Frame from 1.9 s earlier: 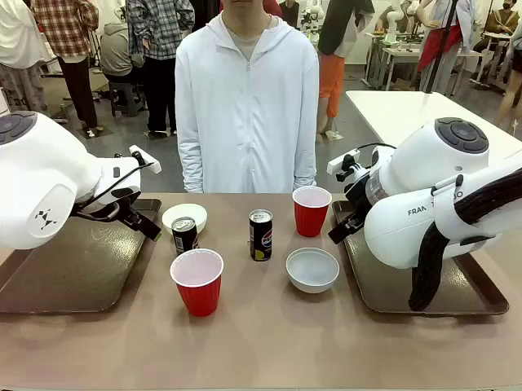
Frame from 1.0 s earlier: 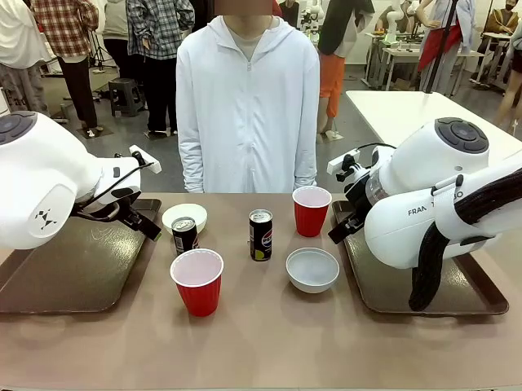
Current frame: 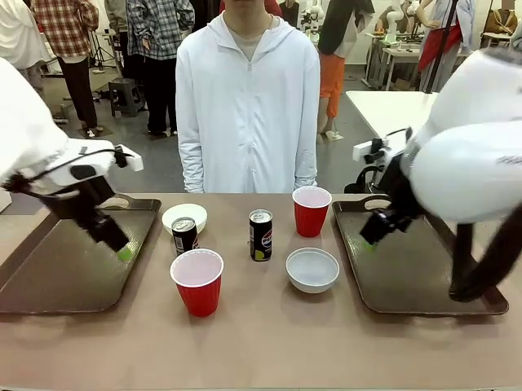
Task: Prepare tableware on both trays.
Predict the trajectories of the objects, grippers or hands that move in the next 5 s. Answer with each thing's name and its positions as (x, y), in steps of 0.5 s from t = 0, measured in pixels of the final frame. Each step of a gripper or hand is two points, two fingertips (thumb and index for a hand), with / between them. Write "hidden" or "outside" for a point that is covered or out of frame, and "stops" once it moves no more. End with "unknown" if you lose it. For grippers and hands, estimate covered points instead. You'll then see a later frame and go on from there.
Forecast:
black Pepsi can: (186, 243) (186, 243) (186, 243) (186, 243) (186, 243) (186, 243) (186, 243) (186, 243) (206, 181) (231, 105) (150, 146)
hand on the left: outside outside outside outside outside (196, 207)/(188, 217) (191, 176)/(181, 183) (199, 219)/(178, 230) (211, 171)/(204, 182) (223, 94)/(238, 105) (154, 132)/(138, 146)
robot's left gripper: (129, 257)/(105, 239) (95, 244)/(68, 229) (98, 222)/(72, 217) (35, 191)/(27, 212) outside outside stops
robot's right gripper: (399, 230)/(367, 247) (428, 247)/(394, 263) (425, 247)/(393, 252) (507, 250)/(494, 223) outside outside outside outside outside (444, 243)/(398, 226) (376, 244)/(333, 240)

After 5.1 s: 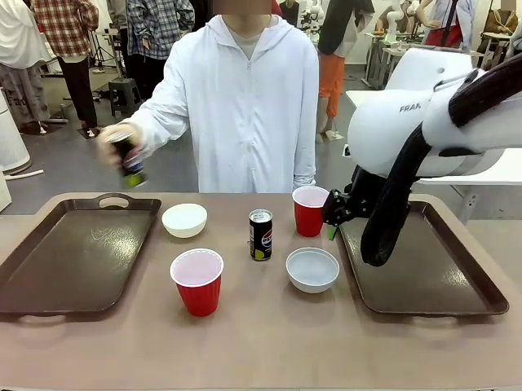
black Pepsi can: (128, 160) (69, 198) stops
red plastic cup: (312, 211) (312, 211) (312, 211) (312, 211) (312, 211) (312, 211) (312, 211) (311, 212) (310, 212) (325, 204) (363, 200)
pale blue-grey bowl: (312, 270) (312, 270) (312, 270) (312, 270) (312, 270) (312, 270) (312, 270) (309, 271) (310, 271) (337, 256) (384, 255)
hand on the left: (135, 146)/(111, 160) (76, 191)/(52, 196) (98, 173)/(91, 179) outside outside outside outside outside outside outside outside
hand on the right: outside outside outside outside outside outside (284, 170)/(283, 177) (289, 183)/(312, 190) (290, 190)/(327, 197) (303, 181)/(346, 188) (340, 178)/(387, 180)
robot's right gripper: (374, 241)/(332, 237) (366, 241)/(327, 237) (361, 262)/(323, 263) (359, 262)/(322, 264) (359, 261)/(321, 263) (356, 261)/(320, 264) (340, 261)/(308, 265) (333, 267)/(309, 271) (327, 267)/(321, 268) (352, 255)/(351, 256) (424, 230)/(423, 230)

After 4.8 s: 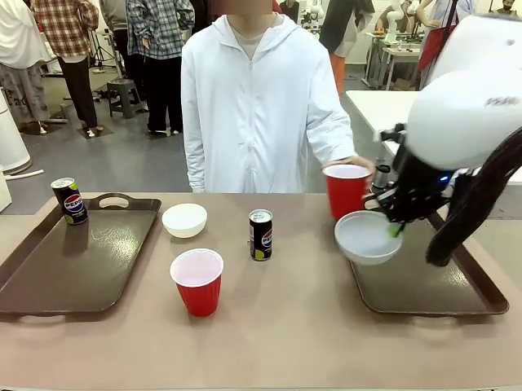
red plastic cup: (347, 191) (388, 214) (405, 222) stops
pale blue-grey bowl: (369, 238) (407, 281) (419, 285) (413, 265) (404, 264) (403, 271) stops
hand on the left: outside outside outside outside outside outside outside outside (207, 180)/(189, 190) (214, 222)/(171, 243) (223, 257)/(175, 286)
hand on the right: (323, 168)/(373, 172) (366, 194)/(409, 192) (361, 201)/(388, 200) (331, 196)/(340, 200) outside outside outside outside outside outside outside
robot's right gripper: (395, 234)/(393, 234) (435, 273)/(434, 273) (451, 279)/(450, 279) (440, 252)/(438, 253) (427, 261)/(426, 261) (441, 259)/(408, 260) (455, 235)/(418, 236) (475, 231)/(428, 232) (472, 231)/(425, 232) (472, 231)/(425, 232) (476, 221)/(432, 215)

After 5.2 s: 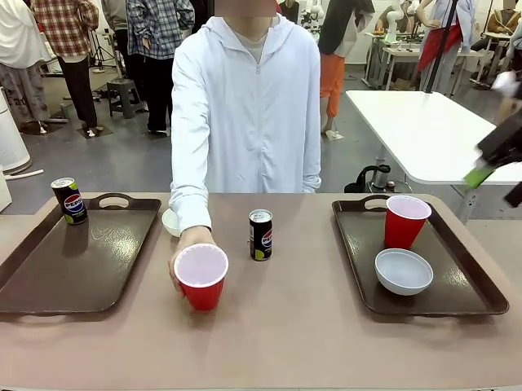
red plastic cup: (201, 276) (229, 121) (246, 81) (207, 152) (132, 190) (72, 222) stops
hand on the left: (220, 257)/(176, 284) (247, 134)/(232, 148) (229, 81)/(256, 95) (206, 140)/(197, 157) (147, 183)/(125, 188) (99, 217)/(67, 212) outside outside outside outside outside
robot's left gripper: outside (62, 184)/(24, 189) (118, 205)/(83, 197) (128, 213)/(96, 204) (9, 251)/outside (21, 243)/outside (80, 221)/(50, 217) (137, 205)/(105, 196) (166, 201)/(134, 199) (160, 203)/(129, 199) (169, 204)/(139, 199)
robot's right gripper: (510, 204)/(470, 186) outside outside stops

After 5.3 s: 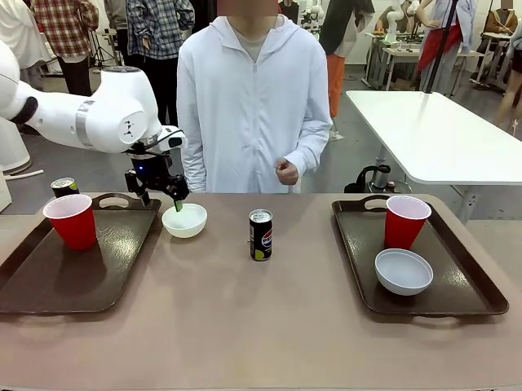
black Pepsi can: (261, 235) (261, 202) (261, 169) (270, 148) (312, 177) (355, 207) (371, 221) stops
red plastic cup: (405, 222) (405, 222) (405, 222) (406, 222) (408, 222) (409, 221) (413, 218) (410, 213) (415, 210) (423, 209) (424, 209)
white bowl: (184, 221) (185, 221) (186, 221) (181, 221) (157, 221) (134, 222) (106, 241) (92, 261) (91, 268) stops
hand on the right: (277, 165)/(277, 172) (272, 155)/(269, 164) (267, 145)/(261, 157) (271, 143)/(265, 156) (307, 173)/(316, 182) (343, 203)/(366, 208) (356, 217)/(386, 219) (350, 218)/(382, 213) (315, 201)/(331, 199) outside outside
robot's left gripper: (180, 210)/(150, 205) (188, 221)/(165, 216) (181, 223)/(170, 220) (169, 221)/(168, 221) (164, 207)/(163, 207) (124, 207)/(122, 207) (85, 245)/(83, 245) (72, 262)/(70, 262) (83, 267)/(55, 267) (79, 246)/(48, 245) (70, 218)/(30, 216)

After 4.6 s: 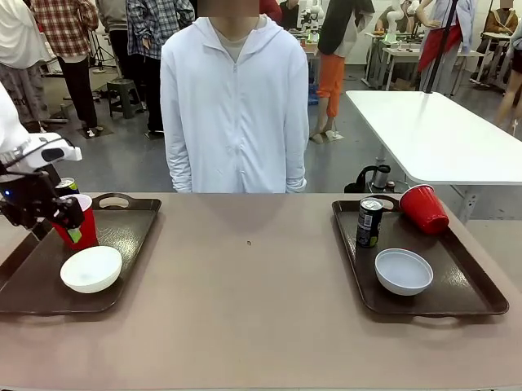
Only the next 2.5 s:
robot's left gripper: (78, 239)/(43, 238) (70, 216)/(28, 214) (71, 218)/(29, 215) (71, 217)/(30, 215) (33, 177)/(15, 195) outside

